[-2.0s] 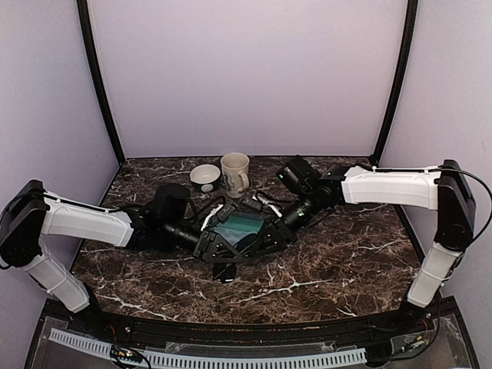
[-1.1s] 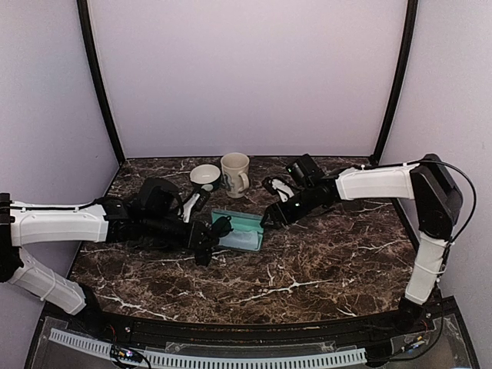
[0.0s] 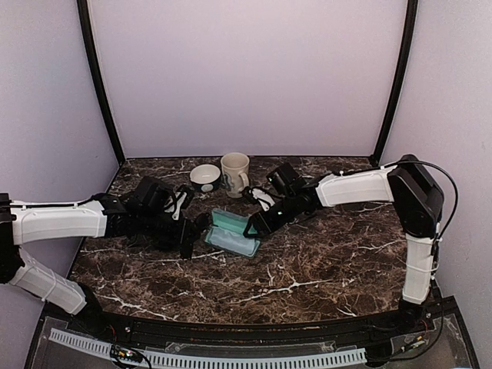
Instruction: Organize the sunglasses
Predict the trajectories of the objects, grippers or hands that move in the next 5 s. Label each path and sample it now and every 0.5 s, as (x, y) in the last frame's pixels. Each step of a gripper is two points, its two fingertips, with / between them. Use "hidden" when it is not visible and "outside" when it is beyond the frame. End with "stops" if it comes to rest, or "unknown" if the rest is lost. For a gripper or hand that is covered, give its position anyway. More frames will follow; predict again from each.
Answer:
black sunglasses: (194, 234) (194, 234) (194, 234) (193, 238) (194, 241) (199, 244) (203, 246) (202, 249) stops
blue-grey glasses case with teal lining: (233, 234) (229, 238) (221, 245) (217, 248) stops
robot's left gripper: (196, 235)/(199, 236) (196, 234)/(199, 235) (195, 234)/(199, 234) (190, 235)/(194, 236) (199, 242)/(203, 243) (198, 245)/(202, 245) (200, 247)/(208, 247) (202, 248)/(212, 248) (204, 250)/(216, 250) stops
robot's right gripper: (245, 235)/(256, 229) (237, 239)/(249, 233) (225, 248)/(238, 242) (218, 254)/(230, 249) (220, 257)/(231, 250) (222, 261)/(232, 254) (223, 261)/(233, 254) (225, 264)/(234, 257) stops

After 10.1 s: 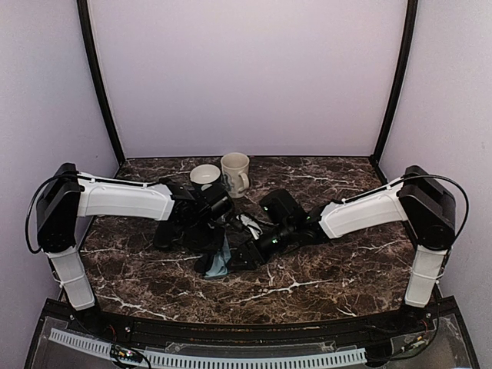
robot's left gripper: (209, 250)/(215, 251) (209, 250)/(217, 250) (202, 242)/(216, 242) (188, 262)/(206, 260) (202, 263)/(218, 259) (205, 263)/(221, 259) (206, 261)/(222, 257) (203, 271)/(220, 267) (205, 274)/(222, 271) (210, 274)/(226, 270) (206, 271)/(223, 268)

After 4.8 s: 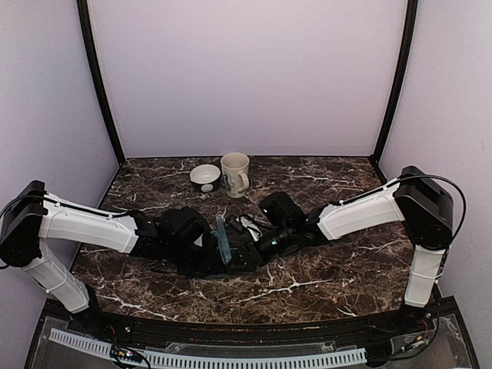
robot's left gripper: (209, 274)/(226, 270) (197, 262)/(214, 259) (190, 258)/(204, 254) (194, 257)/(205, 254) (194, 253)/(199, 251) (197, 254)/(201, 253) (196, 255)/(201, 253) (197, 256)/(202, 255) (198, 258)/(204, 256) (198, 258)/(207, 256) (193, 257)/(204, 256)
robot's right gripper: (227, 270)/(236, 264) (227, 269)/(236, 263) (223, 259)/(234, 254) (219, 248)/(229, 245) (219, 246)/(227, 244) stops

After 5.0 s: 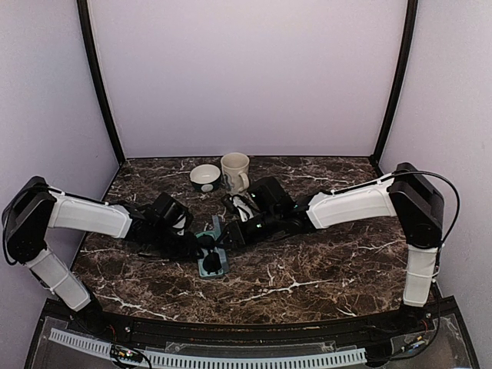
blue-grey glasses case with teal lining: (212, 251) (211, 251) (210, 251) (210, 250) (210, 250) (211, 251) (211, 254) (212, 257) (216, 261) (220, 264) (220, 264)
robot's left gripper: (193, 257)/(203, 256) (190, 253)/(197, 252) (194, 255)/(196, 254) (197, 255)/(197, 255) (197, 255)/(197, 255) (198, 256)/(198, 255) (198, 256)/(199, 256) (198, 260)/(200, 260) (201, 266)/(206, 264) stops
robot's right gripper: (216, 245)/(224, 244) (217, 245)/(224, 244) (216, 245)/(223, 243) (214, 244)/(220, 243) (208, 246)/(214, 245) (206, 250)/(211, 249) (207, 253)/(212, 252) (209, 244)/(220, 242) (217, 254)/(233, 251) (211, 264)/(236, 260) (210, 272)/(237, 268)

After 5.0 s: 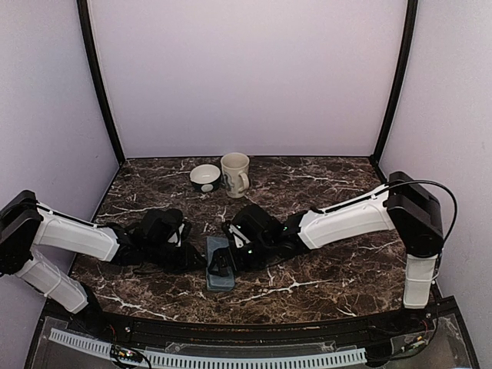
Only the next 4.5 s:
blue-grey glasses case with teal lining: (220, 264) (220, 264) (220, 264) (220, 263) (220, 263) (221, 263) (226, 261) (236, 262) (243, 261) (244, 261)
robot's left gripper: (201, 266)/(207, 264) (201, 266)/(207, 264) (202, 266)/(208, 264) (202, 267)/(208, 265) (203, 267)/(209, 265) (200, 268)/(208, 265) (197, 270)/(205, 268) (192, 268)/(201, 267) (181, 255)/(197, 254) (175, 236)/(197, 234)
robot's right gripper: (210, 272)/(237, 268) (207, 271)/(235, 268) (204, 276)/(233, 271) (206, 279)/(233, 274) (210, 278)/(234, 273) (212, 277)/(234, 272) (219, 274)/(240, 270) (230, 276)/(251, 267) (247, 281)/(272, 261) (257, 274)/(284, 254)

